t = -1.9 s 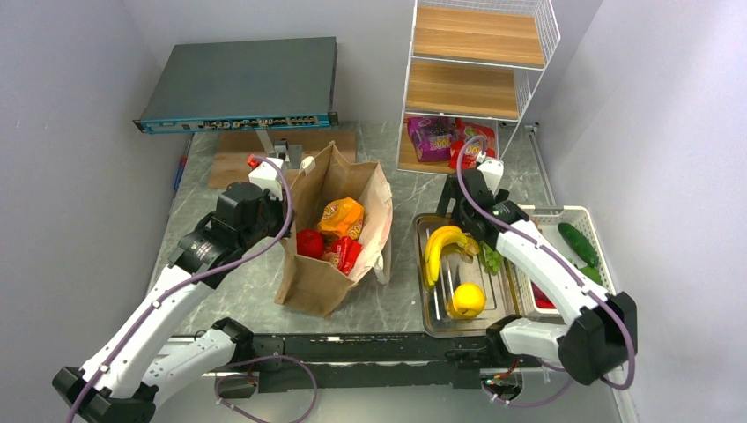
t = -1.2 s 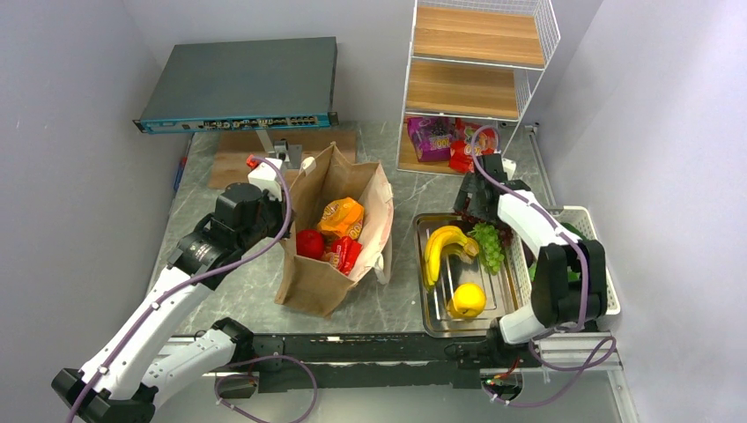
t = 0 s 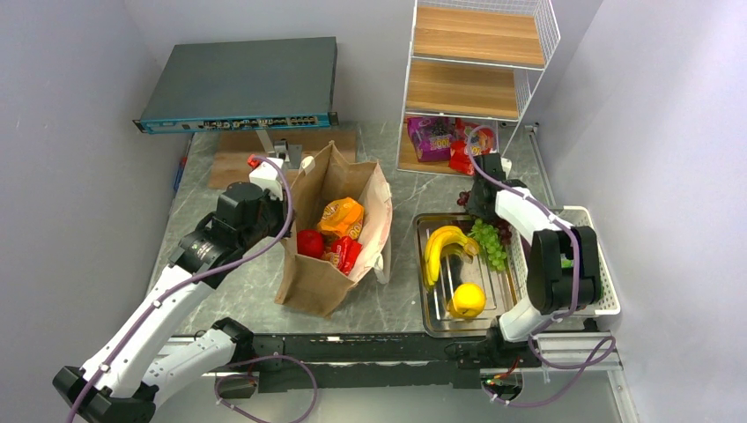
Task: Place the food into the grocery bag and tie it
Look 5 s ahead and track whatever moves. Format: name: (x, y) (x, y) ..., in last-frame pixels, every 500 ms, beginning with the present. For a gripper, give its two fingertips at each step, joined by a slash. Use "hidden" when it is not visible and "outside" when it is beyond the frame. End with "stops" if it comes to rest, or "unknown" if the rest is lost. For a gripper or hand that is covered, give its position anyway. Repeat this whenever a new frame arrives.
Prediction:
bunch of red grapes: (482, 215) (481, 208) (477, 202) (472, 198) (461, 192) (402, 177) (330, 202) (321, 225) (324, 237) (315, 244) (315, 248)
robot's right gripper: (473, 212)/(480, 214) (477, 207)/(484, 209) (475, 200)/(481, 202) (473, 198)/(480, 200) (460, 188)/(466, 190) (405, 169)/(410, 168) (322, 213)/(328, 211) (314, 232)/(320, 231) (329, 251)/(334, 250) (314, 264)/(320, 262) (300, 256)/(326, 249)

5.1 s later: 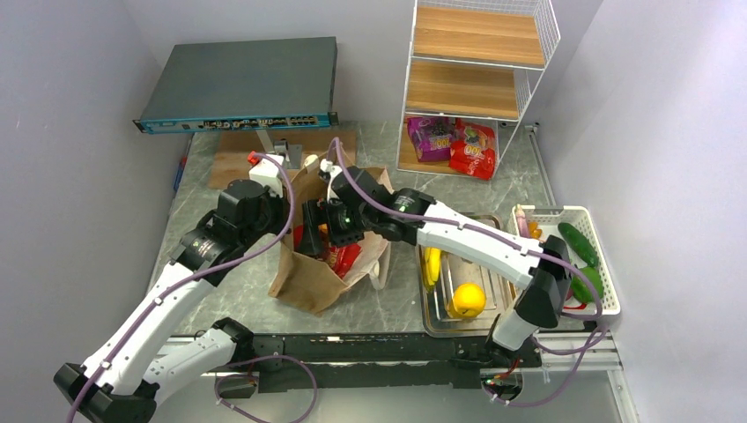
orange snack packet: (341, 219) (341, 219) (341, 219) (342, 218) (347, 215) (355, 211) stops
red apple: (308, 240) (308, 240) (308, 240) (308, 240) (314, 239) (323, 238) stops
robot's right gripper: (300, 250)/(328, 242) (364, 216)/(402, 211) (376, 239)/(410, 235) (380, 235)/(381, 234) (373, 223)/(374, 223) (362, 219)/(390, 211) (409, 184)/(447, 186) (484, 193)/(520, 206) (514, 202)/(546, 220) (514, 204)/(541, 222) (517, 206)/(536, 220)

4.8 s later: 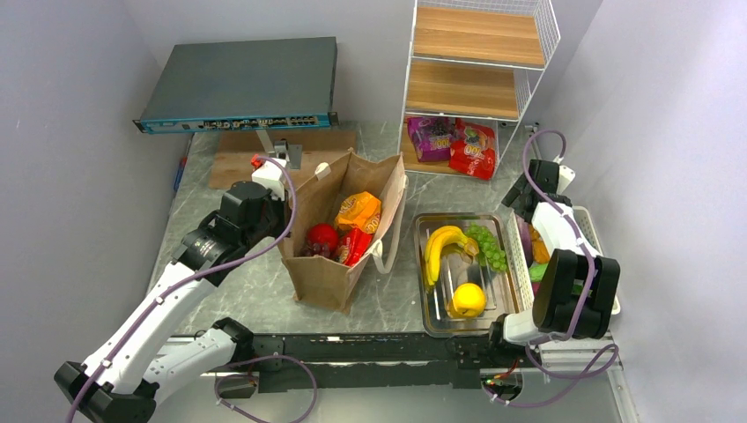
purple eggplant: (524, 233) (525, 234) (525, 233) (526, 228) (527, 221) (525, 217) (519, 209) (494, 194) (443, 166) (374, 182) (335, 202)
robot's right gripper: (514, 205)/(538, 222) (522, 208)/(530, 214) (530, 207)/(530, 208) (535, 199)/(536, 199) (539, 189)/(539, 189) (543, 187)/(544, 187) (540, 183)/(541, 183) (518, 168)/(518, 168) (467, 135)/(468, 135) (388, 148)/(389, 148) (343, 168)/(344, 168)

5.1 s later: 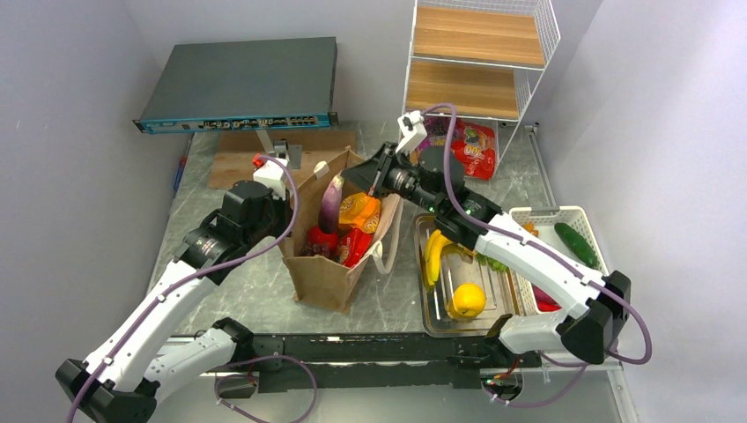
purple eggplant: (331, 204) (319, 217) (315, 220) (322, 207) (321, 215) stops
robot's right gripper: (343, 172)/(343, 172) (331, 187)/(332, 187) (325, 195)/(338, 199) (325, 185)/(350, 188) (336, 181)/(363, 182) (370, 169)/(407, 174) (411, 168)/(446, 180) (438, 169)/(465, 187) (489, 179)/(515, 209) (542, 224)/(558, 257) (545, 238)/(559, 271)

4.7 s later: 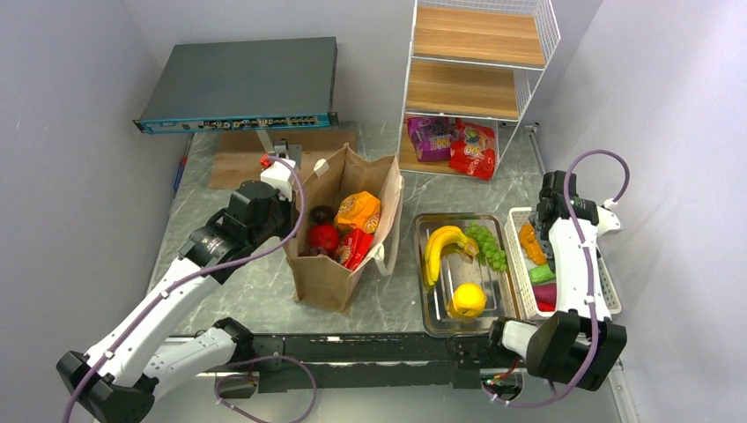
light green gourd: (552, 271) (552, 271) (552, 271) (552, 271) (550, 268) (552, 259) (557, 248) (543, 230) (532, 225) (524, 222) (525, 224)
robot's right gripper: (544, 235)/(559, 268) (549, 242)/(562, 274) (553, 252)/(563, 281) (550, 261)/(557, 280) (551, 264)/(555, 275) (556, 256)/(560, 267) (567, 237)/(571, 249) (544, 218)/(549, 227) (506, 184)/(507, 185) (457, 164)/(458, 164) (473, 165)/(506, 186)

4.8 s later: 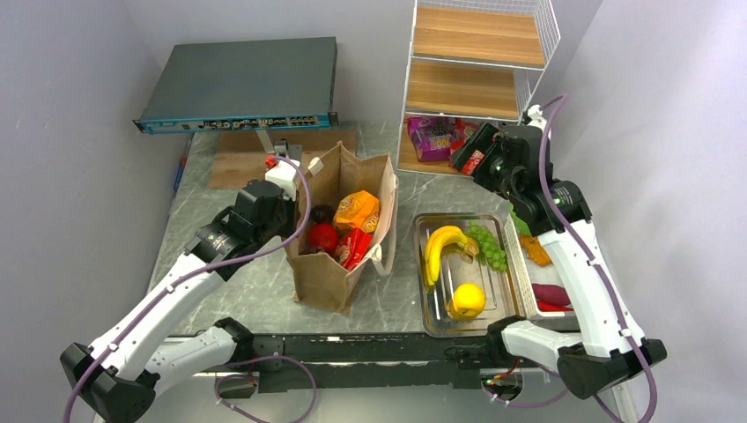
light green gourd: (525, 224) (525, 224) (526, 225) (526, 225) (525, 224) (525, 218) hidden hidden (444, 164) (378, 182) (352, 209)
robot's right gripper: (454, 155)/(486, 174) (504, 194)/(536, 215) (503, 204)/(535, 220) (503, 209)/(534, 222) (509, 212)/(530, 220) (515, 213)/(526, 218) (521, 195)/(534, 201) (495, 171)/(509, 178) (442, 160)/(455, 166) (371, 178)/(385, 180) (344, 203)/(359, 202)

